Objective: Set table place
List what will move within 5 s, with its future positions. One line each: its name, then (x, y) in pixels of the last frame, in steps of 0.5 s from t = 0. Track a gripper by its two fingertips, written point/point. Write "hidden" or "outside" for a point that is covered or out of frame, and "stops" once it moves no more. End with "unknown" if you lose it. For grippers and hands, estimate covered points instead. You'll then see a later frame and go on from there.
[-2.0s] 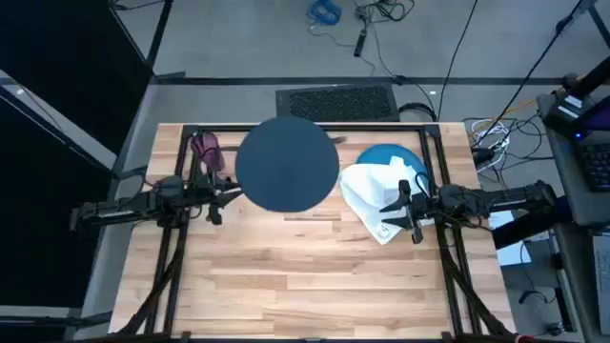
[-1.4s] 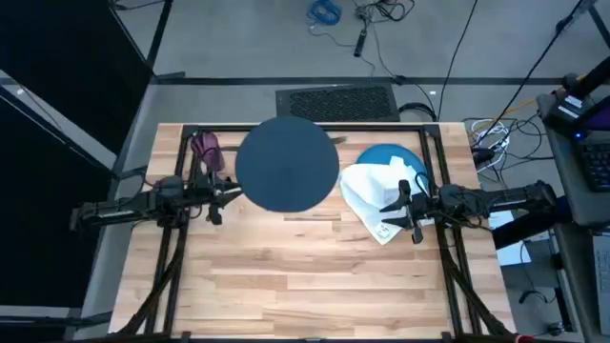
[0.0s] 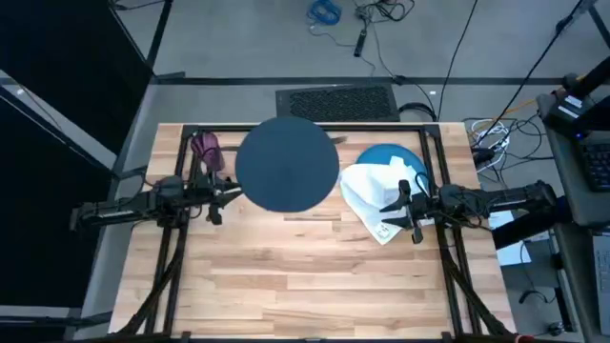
left gripper: (243, 191)/(241, 185) (239, 182)/(236, 175) (226, 164)/(222, 157) (241, 152)/(237, 145) (255, 141)/(251, 133) (270, 130)/(266, 121) (264, 117)/(268, 110) (258, 124)/(264, 115) (254, 128)/(261, 120) (254, 132)/(260, 125) (254, 134)/(258, 129)
right gripper: (381, 221)/(379, 211) (381, 212)/(379, 203) (396, 176)/(397, 167) (368, 191)/(370, 181) (341, 205)/(342, 196) (314, 220)/(314, 211) (316, 229)/(315, 219) (320, 234)/(318, 225) stops

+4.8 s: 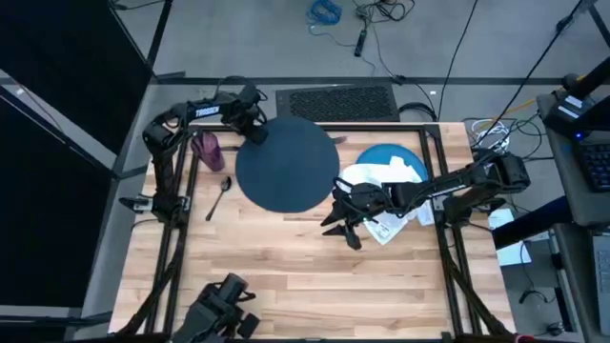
dark round placemat: (287, 164) (290, 166) (292, 169) (295, 171) (300, 177) (307, 185) (314, 194) (321, 204) (325, 215) (326, 220) (326, 220)
left gripper: (254, 133)/(257, 129) (256, 135)/(259, 131) (258, 136)/(261, 133) (261, 138)/(263, 135) (265, 143)/(267, 140) (269, 151)/(271, 148) (275, 162)/(276, 160) (279, 175)/(280, 173) (281, 196)/(283, 192) (289, 218)/(291, 214) (297, 229)/(299, 226)
right gripper: (321, 234)/(319, 225) (321, 234)/(319, 225) (321, 234)/(319, 225) (321, 234)/(319, 225) (322, 228)/(320, 219) (322, 224)/(320, 214) (321, 219)/(320, 211) (323, 215)/(322, 207) (331, 210)/(330, 201) (336, 207)/(336, 198) (336, 206)/(337, 197)

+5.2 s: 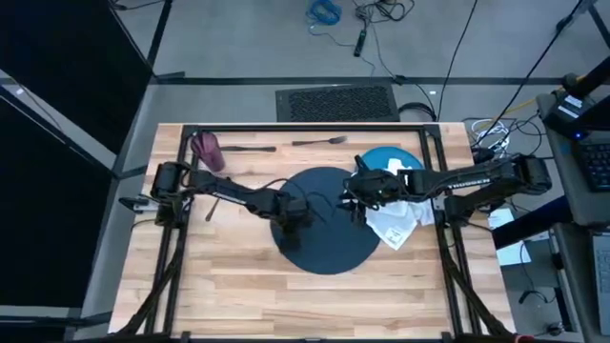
dark round placemat: (326, 220) (321, 233) (315, 248) (311, 259) stops
blue plate: (391, 179) (384, 183) (376, 191) (372, 196) stops
white cloth napkin: (395, 202) (386, 206) (378, 214) (375, 219) stops
left gripper: (298, 231)/(300, 228) (293, 243)/(295, 240) (287, 261)/(289, 258) (284, 272)/(286, 270) (287, 263)/(289, 260) (290, 243)/(292, 240) (291, 205)/(291, 203) (296, 192)/(296, 189) (279, 186)/(279, 183) (264, 175)/(264, 172) (263, 166)/(262, 163)
right gripper: (336, 206)/(337, 197) (336, 207)/(337, 198) (336, 208)/(338, 200) (336, 209)/(338, 200) (337, 208)/(339, 200) (340, 208)/(342, 199) (350, 207)/(351, 198) (355, 201)/(353, 192) (375, 194)/(375, 185) (379, 192)/(384, 183) (374, 195)/(378, 185)

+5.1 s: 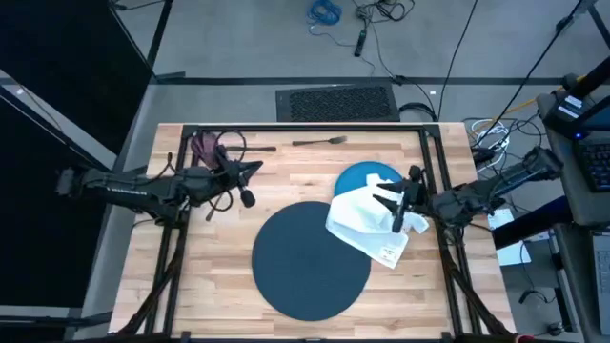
white cloth napkin: (375, 219) (375, 219) (375, 219) (375, 219) (375, 219) (375, 219) (375, 219) (375, 219) (370, 222) (358, 215) (334, 191)
right gripper: (373, 195)/(376, 185) (368, 188)/(376, 173) (369, 186)/(377, 174) (374, 217)/(379, 207) (376, 231)/(379, 222) (376, 233)/(378, 224) (375, 235)/(375, 226) (370, 232)/(370, 228) (364, 223)/(365, 220) (353, 199)/(354, 197) (332, 158)/(333, 155)

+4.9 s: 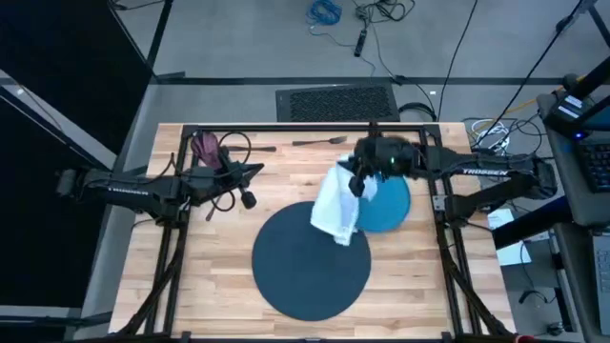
white cloth napkin: (341, 197) (304, 164) (285, 171) (285, 171) (287, 171) (289, 171) (288, 170) (285, 169) (280, 168) (274, 168) (273, 171)
left gripper: (264, 166)/(263, 163) (264, 166)/(263, 163) (264, 166)/(263, 163) (275, 171)/(274, 166) (275, 167)/(272, 160) (275, 164)/(270, 154) (265, 167)/(263, 163) (258, 163)/(256, 160) (252, 157)/(249, 153) (245, 151)/(242, 147) (262, 155)/(254, 146)
right gripper: (337, 164)/(338, 161) (309, 135)/(310, 132) (287, 140)/(288, 137) (289, 142)/(290, 139) (289, 144)/(290, 141) (289, 147)/(290, 144) (296, 143)/(301, 133) (318, 141)/(324, 131) (329, 141)/(335, 132) (340, 142)/(345, 133) (368, 162)/(374, 154)

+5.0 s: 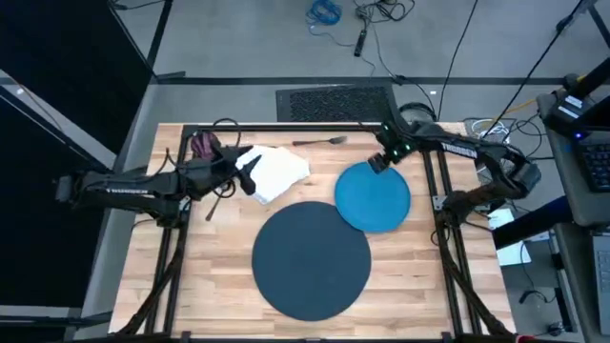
blue plate: (372, 196) (372, 196) (372, 196) (372, 196) (371, 192) (363, 188) (355, 187) (352, 188) (352, 190) (347, 193) (337, 191)
left gripper: (262, 155)/(254, 146) (259, 148)/(251, 139) (267, 159)/(259, 150) (271, 165)/(264, 154) stops
right gripper: (368, 162)/(374, 154) (383, 174)/(387, 166) (384, 172)/(389, 163) (391, 172)/(396, 166) (396, 176)/(399, 173) (392, 177)/(395, 175) (387, 177)/(390, 174) (384, 177)/(387, 174) (384, 177)/(386, 174) (377, 174)/(380, 171) (369, 169)/(372, 166)

